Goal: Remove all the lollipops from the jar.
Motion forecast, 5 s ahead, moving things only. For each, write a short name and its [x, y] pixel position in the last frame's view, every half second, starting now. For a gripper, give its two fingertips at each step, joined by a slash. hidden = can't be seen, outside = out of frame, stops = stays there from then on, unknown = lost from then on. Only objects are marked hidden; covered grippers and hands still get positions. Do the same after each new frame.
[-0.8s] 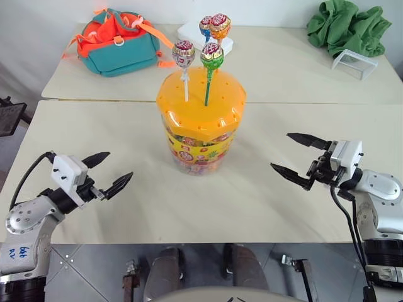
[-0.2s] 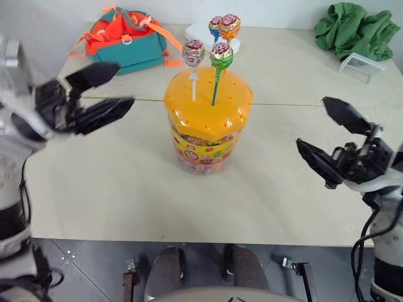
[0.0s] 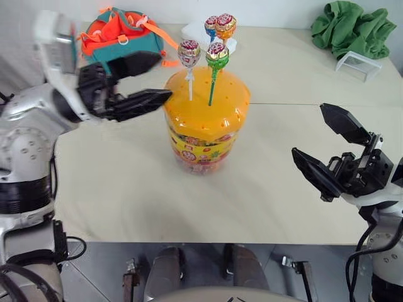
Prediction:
white lollipop: [190, 66] [191, 66] [113, 25] [99, 140] [93, 186] hidden hidden hidden [88, 190] [91, 186] [86, 190]
blue lollipop: [212, 39] [213, 39] [205, 40] [212, 39] [214, 39] [209, 39] [189, 55] [139, 95] [102, 157] [121, 201] [121, 207]
green lollipop: [215, 70] [217, 70] [209, 70] [216, 70] [218, 69] [214, 69] [211, 69] [205, 70] [210, 69] [213, 69] [205, 69]
orange lollipop: [224, 39] [225, 39] [222, 38] [225, 39] [226, 38] [223, 38] [220, 38] [213, 38] [219, 38] [222, 38] [213, 38]
left gripper: [162, 57]/[173, 93] [188, 68]/[198, 85] [106, 8]/[110, 12] [93, 130]/[101, 134] [118, 95]/[127, 107] [176, 36]/[183, 51] [186, 52]/[189, 61] [138, 94]/[141, 99] [103, 158]/[105, 159] [109, 183]/[119, 192] [106, 109]/[112, 132]
right gripper: [321, 105]/[292, 148] [323, 103]/[292, 144] [297, 104]/[273, 158] [282, 127]/[273, 177] [325, 100]/[306, 142] [365, 76]/[335, 109] [351, 87]/[326, 120] [302, 112]/[293, 156] [262, 138]/[266, 186] [267, 132]/[267, 176] [213, 53]/[198, 101]

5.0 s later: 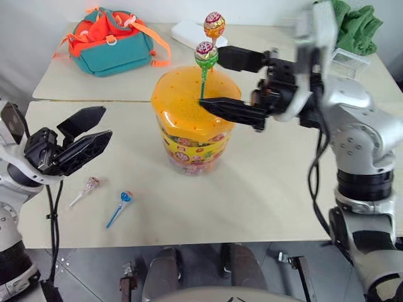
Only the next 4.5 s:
white lollipop: [86, 190] [85, 191] [85, 192] [81, 195] [84, 193] [86, 191] [86, 192] [81, 195] stops
blue lollipop: [121, 207] [120, 206] [119, 204] [115, 206] [117, 204] [119, 203] [118, 203] [115, 205] stops
green lollipop: [205, 69] [205, 71] [299, 80] [325, 149] [328, 180] [329, 187] [327, 185] [324, 182] stops
orange lollipop: [213, 38] [212, 38] [220, 38] [208, 38] [212, 37] [234, 28] [266, 13] [319, 90] [338, 157] [332, 166]
left gripper: [106, 109]/[112, 132] [109, 94]/[118, 122] [130, 118]/[135, 161] [139, 131]/[143, 178] [104, 99]/[113, 134] [93, 87]/[104, 118] [105, 94]/[116, 129] [132, 122]/[137, 162] [144, 138]/[149, 174] [138, 136]/[148, 167]
right gripper: [213, 53]/[198, 101] [190, 81]/[186, 95] [279, 93]/[279, 97] [321, 152]/[319, 156] [277, 95]/[272, 110] [258, 43]/[252, 58] [265, 14]/[261, 22] [313, 93]/[311, 96] [337, 152]/[332, 160] [327, 127]/[316, 148]

